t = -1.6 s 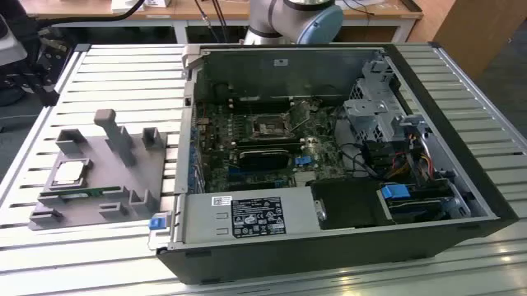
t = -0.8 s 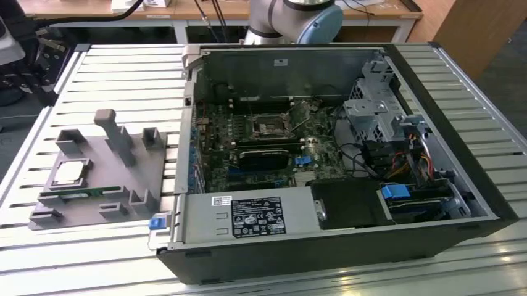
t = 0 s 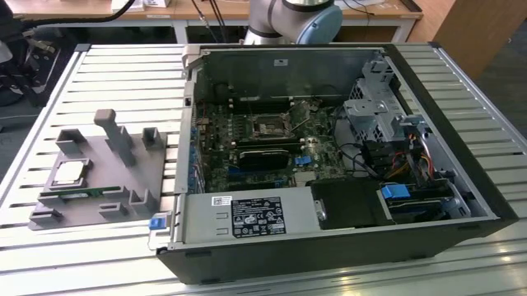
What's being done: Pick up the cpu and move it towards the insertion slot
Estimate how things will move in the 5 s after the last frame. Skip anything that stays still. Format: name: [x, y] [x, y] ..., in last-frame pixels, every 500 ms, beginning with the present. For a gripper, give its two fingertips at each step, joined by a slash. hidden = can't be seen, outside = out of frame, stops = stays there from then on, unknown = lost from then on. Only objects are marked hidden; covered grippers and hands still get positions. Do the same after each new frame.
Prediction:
gripper: [40, 102]/[39, 102] [34, 104]/[34, 104] [31, 106]/[30, 106] [31, 110]/[31, 110] [40, 114]/[26, 115] [48, 117]/[22, 119] [54, 120]/[16, 123] [58, 124]/[17, 126] [59, 128]/[18, 131] stops

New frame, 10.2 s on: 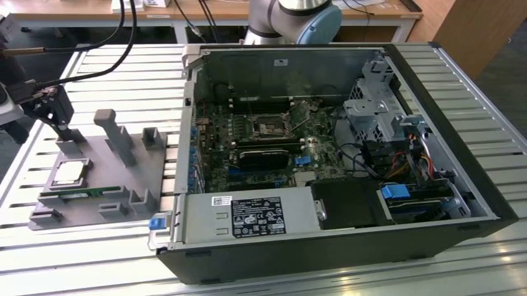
gripper: [64, 137]/[25, 139] [65, 137]/[26, 140] [65, 138]/[26, 140] [66, 139]/[27, 141] [66, 140]/[27, 142] [67, 140]/[28, 143] [67, 141]/[29, 144] [68, 142]/[30, 145] [69, 144]/[31, 146] stops

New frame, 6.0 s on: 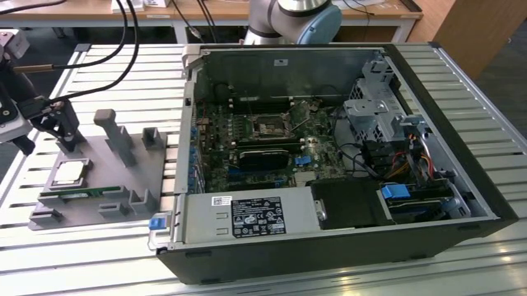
gripper: [70, 148]/[31, 150] [71, 150]/[33, 153] [73, 154]/[35, 157] [75, 157]/[38, 160] [80, 159]/[36, 162] [81, 162]/[38, 165] [83, 165]/[40, 168] [83, 168]/[46, 171] stops

